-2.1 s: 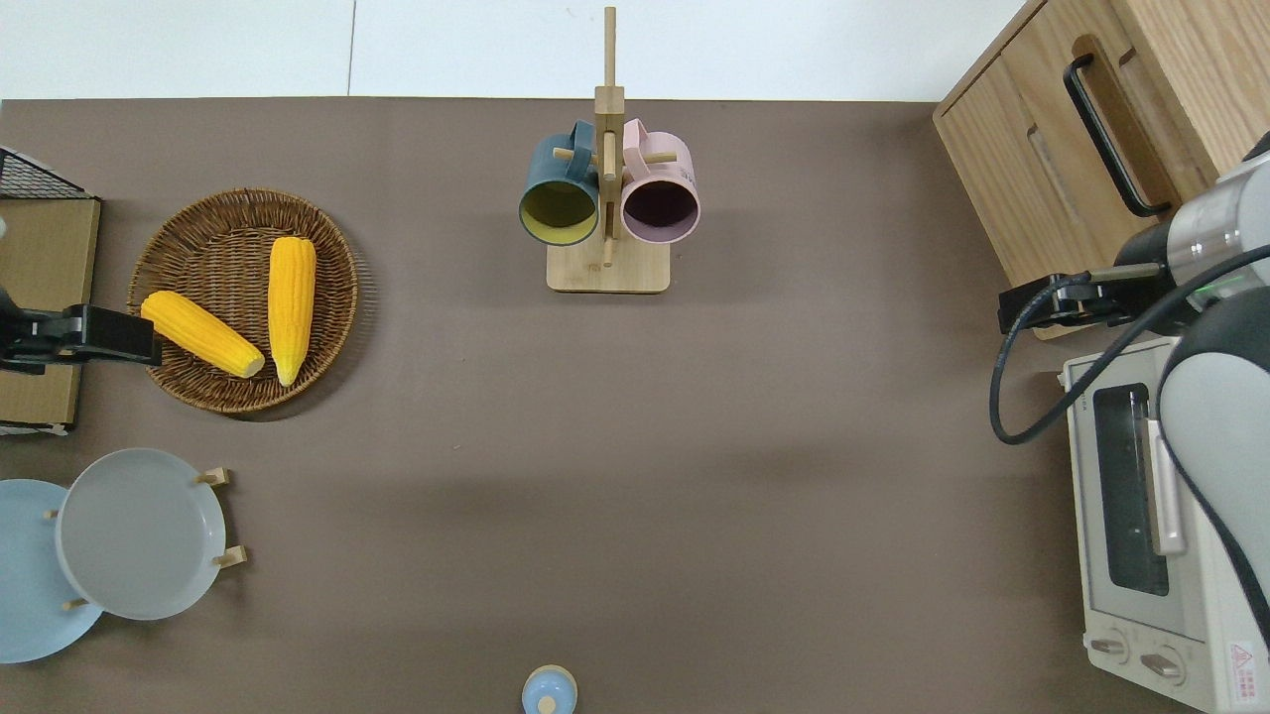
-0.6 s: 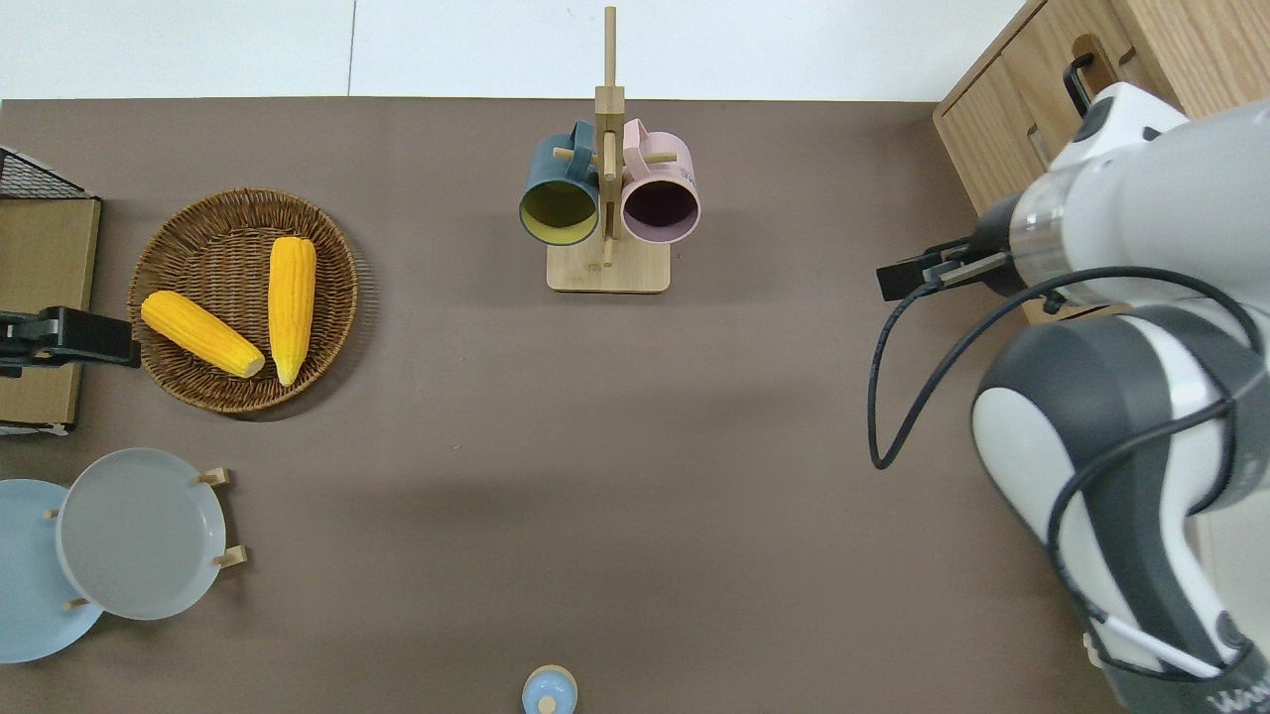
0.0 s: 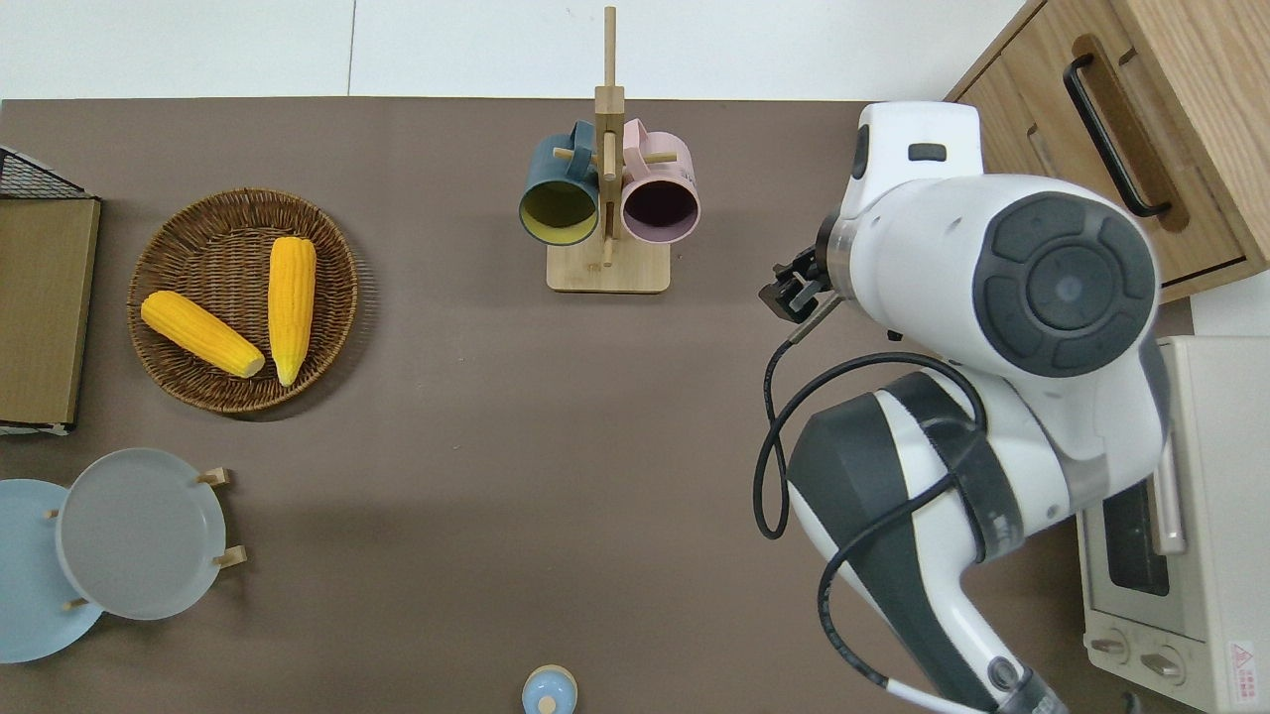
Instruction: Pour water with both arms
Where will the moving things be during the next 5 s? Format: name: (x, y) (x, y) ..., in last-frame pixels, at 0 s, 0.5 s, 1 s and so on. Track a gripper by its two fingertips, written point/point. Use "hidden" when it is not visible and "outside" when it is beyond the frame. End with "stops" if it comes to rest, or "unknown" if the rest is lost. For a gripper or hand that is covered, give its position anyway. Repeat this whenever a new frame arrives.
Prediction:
right gripper: (766, 290)/(792, 309) (723, 267)/(751, 283) (687, 254)/(717, 269) (670, 237)/(699, 253) (659, 232)/(690, 246) (668, 225)/(700, 238) (671, 220)/(702, 234) (669, 216)/(701, 230) stops

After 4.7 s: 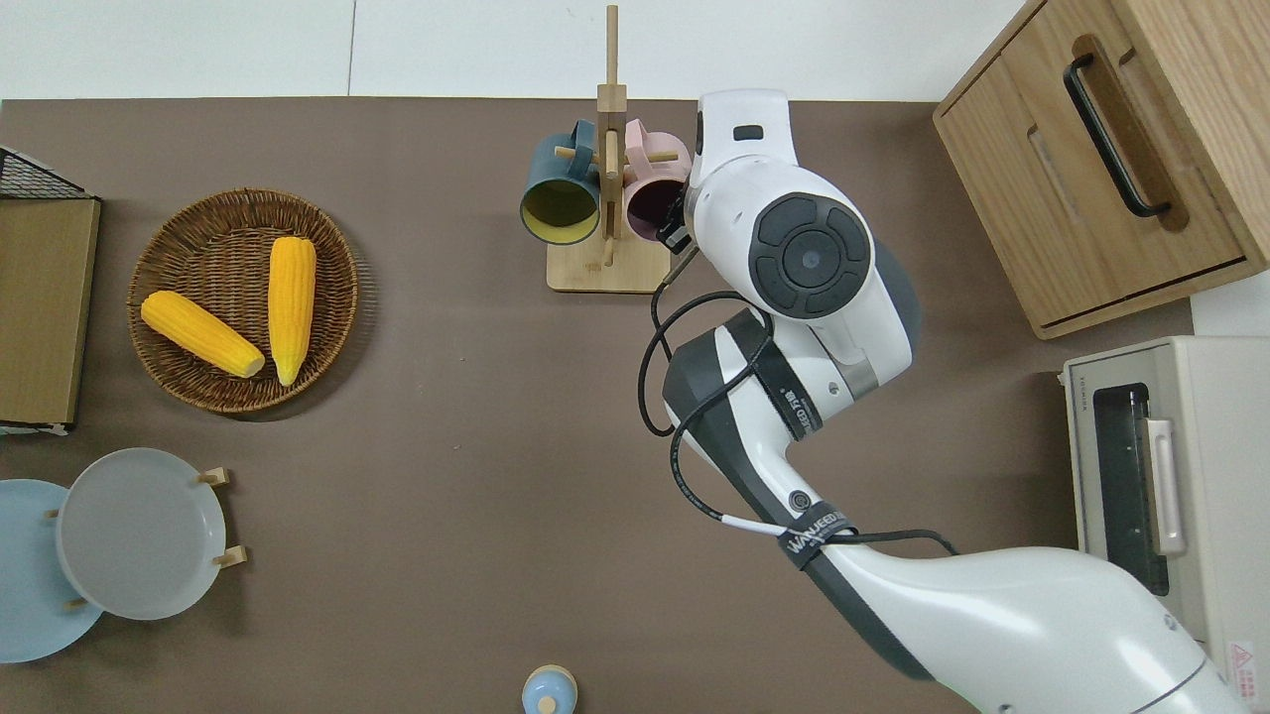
pink mug: (661, 186) (661, 186) (661, 190) (661, 194) (661, 194) (661, 194) (664, 193) (671, 190) (678, 187) (695, 190) (715, 190)
right gripper: (671, 214)/(696, 226) (674, 216)/(693, 226) (675, 217)/(691, 227) (675, 218)/(689, 228) (675, 218)/(689, 228) (675, 218)/(689, 228) (679, 217)/(693, 226) (686, 214)/(700, 223) (694, 211)/(707, 221) (711, 214)/(725, 224) (731, 214)/(745, 224)

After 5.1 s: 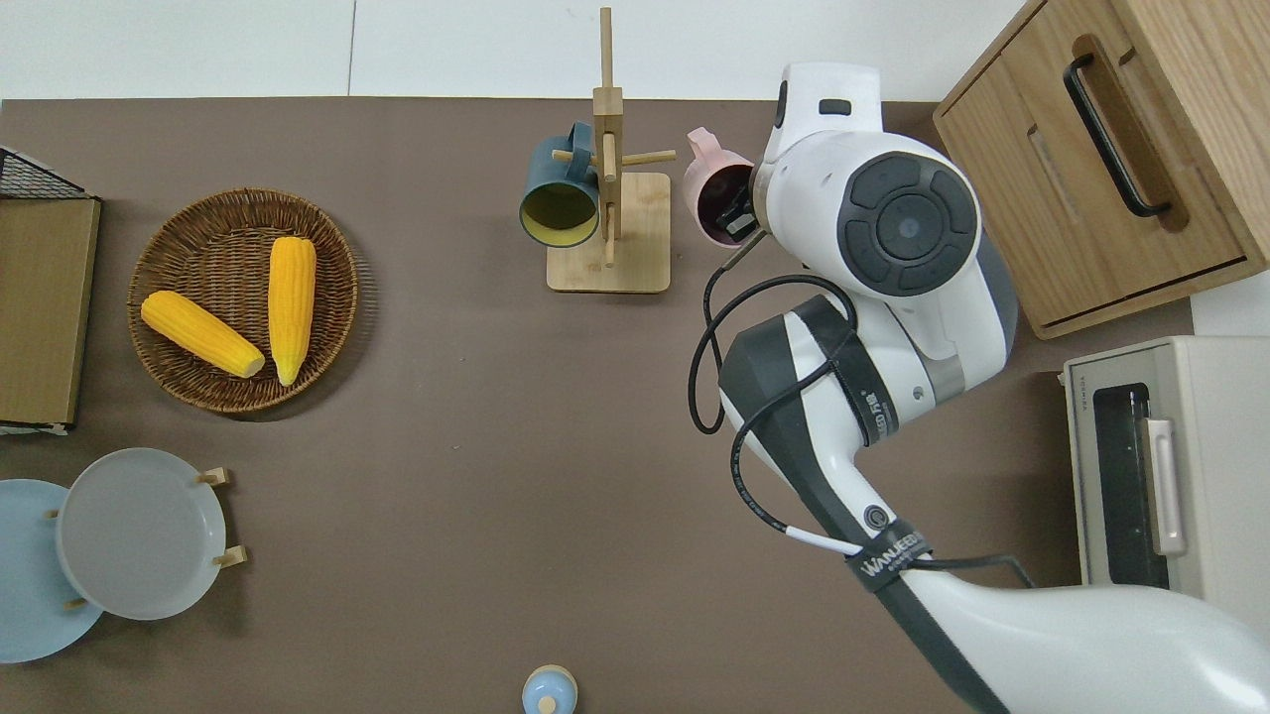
pink mug: (720, 190) (772, 199) (802, 216) (775, 297) (691, 341) (591, 376) (520, 389) (492, 368) (464, 348) (444, 341) (439, 351)
white bottle with metal end: hidden hidden hidden hidden hidden hidden (20, 450) (69, 439) (119, 428) (156, 424) (176, 432)
right gripper: (736, 214)/(750, 224) (790, 223)/(804, 233) (818, 238)/(831, 248) (793, 312)/(805, 326) (704, 349)/(715, 361) (599, 376)/(609, 386) (524, 383)/(534, 390) (494, 360)/(505, 365) (464, 336)/(476, 339) (444, 329)/(456, 331) (438, 341)/(450, 343)

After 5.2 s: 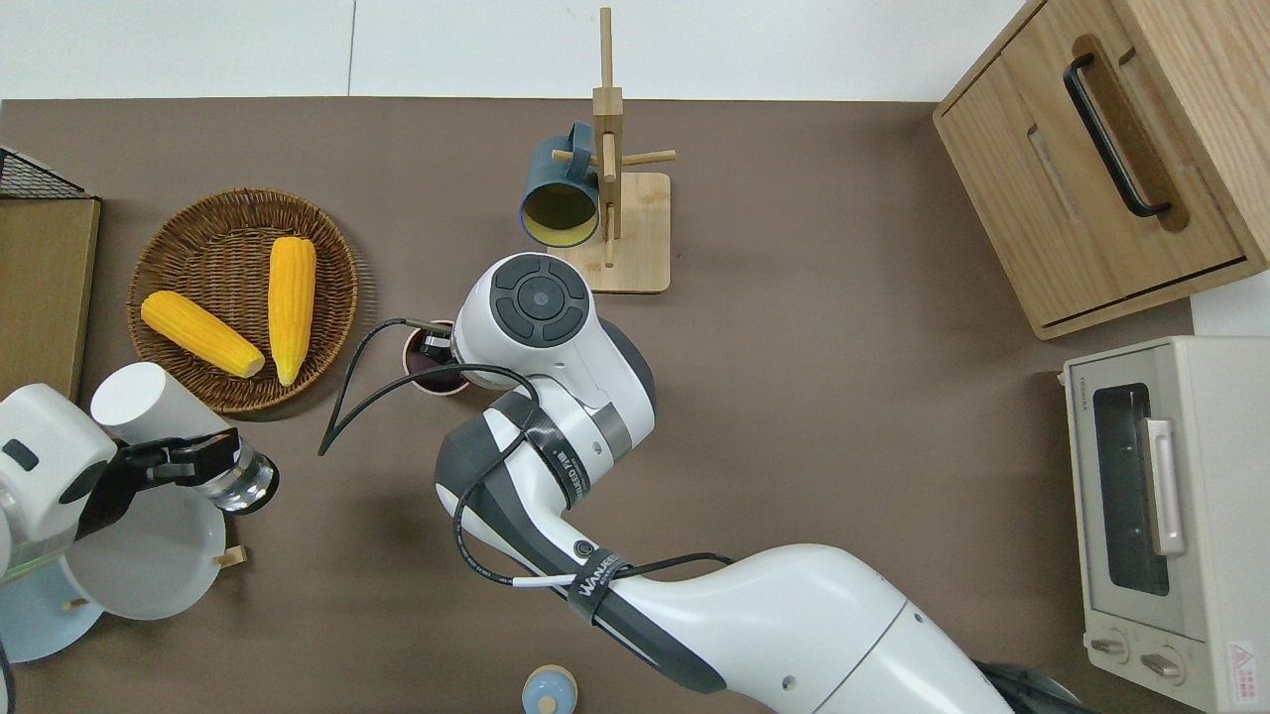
white bottle with metal end: (182, 436) (194, 442) (227, 445) (262, 447) (294, 450) (323, 453) (351, 450) (378, 443) (394, 434) (398, 427) (399, 425)
left gripper: (238, 442)/(222, 472) (247, 448)/(232, 478) (277, 452)/(261, 477) (309, 456)/(291, 476) (339, 461)/(321, 478) (368, 466)/(350, 481) (395, 461)/(377, 474) (422, 451)/(404, 462) (439, 438)/(420, 448) (443, 429)/(424, 439) (444, 427)/(425, 437)
right gripper: (437, 345)/(448, 347) (429, 343)/(454, 345) (426, 335)/(452, 340) (424, 327)/(450, 334) (466, 318)/(488, 330) (547, 307)/(563, 326) (703, 305)/(714, 330) (898, 308)/(904, 336) (996, 319)/(1001, 349) (1005, 327)/(1011, 358) (1011, 317)/(1015, 349)

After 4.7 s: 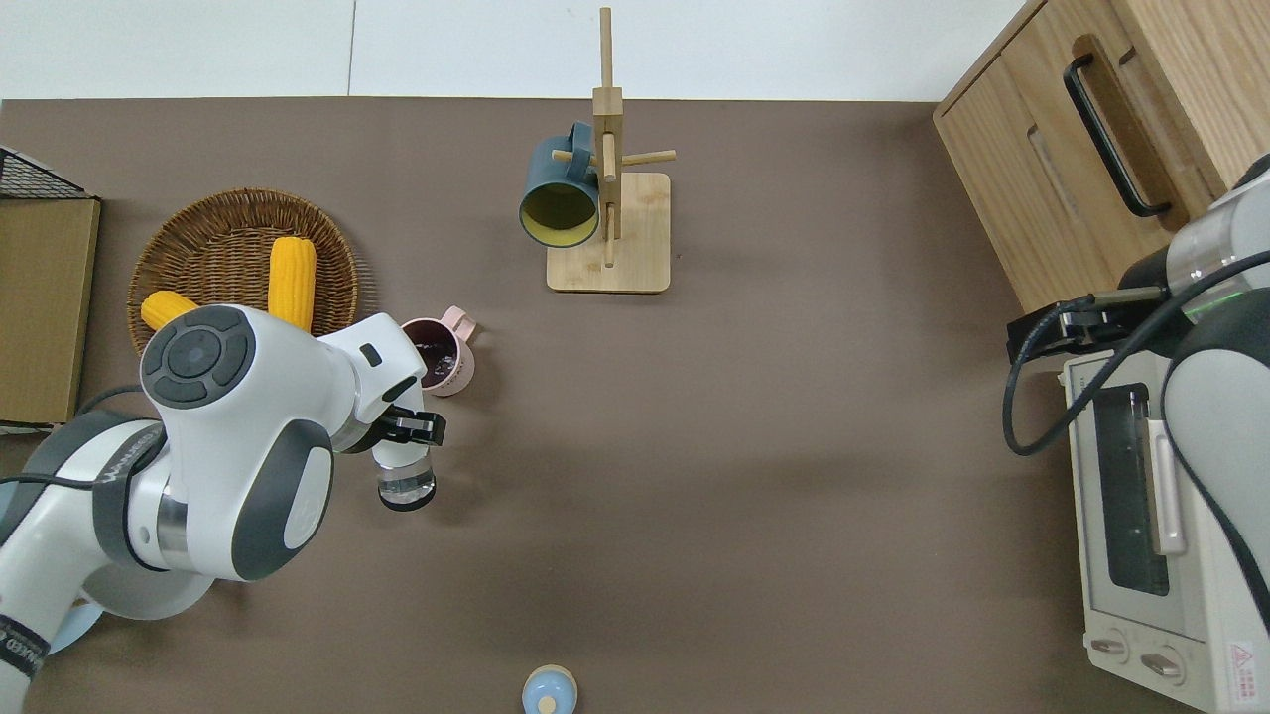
white bottle with metal end: (399, 426) (399, 424) (399, 424) (397, 423) (394, 424) (393, 426) (393, 428) (393, 430) (391, 428) (364, 418) (341, 412)
left gripper: (444, 428)/(425, 438) (444, 426)/(425, 436) (444, 426)/(425, 436) (446, 425)/(425, 435) (442, 424)/(422, 434) (441, 426)/(421, 436) (439, 430)/(420, 440) (437, 436)/(419, 446) (434, 435)/(416, 447) (404, 422)/(389, 439) (381, 414)/(367, 434)
right gripper: (1006, 325)/(1012, 357) (1015, 311)/(1019, 343) (1024, 303)/(1028, 335) stops

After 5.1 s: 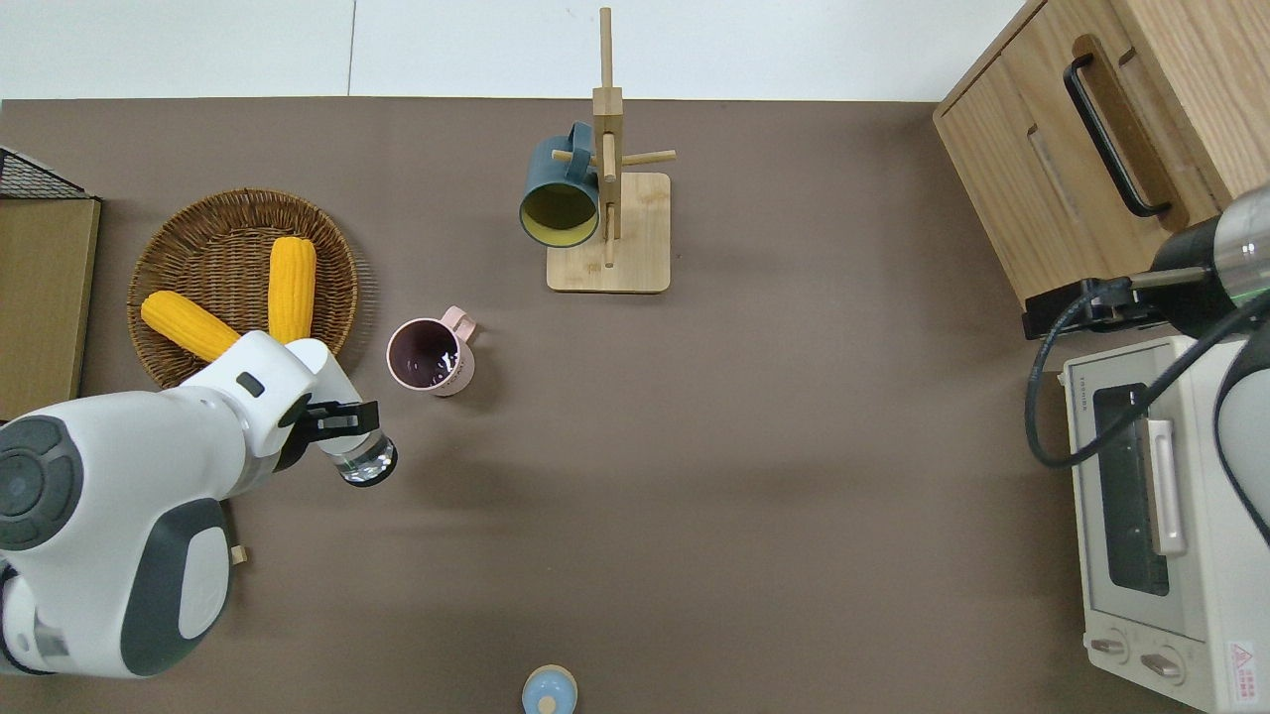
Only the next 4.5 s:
white bottle with metal end: (337, 411) (108, 308) (0, 284) hidden hidden hidden hidden hidden hidden hidden
left gripper: (377, 413)/(363, 432) (173, 301)/(161, 333) outside outside outside outside outside outside outside outside

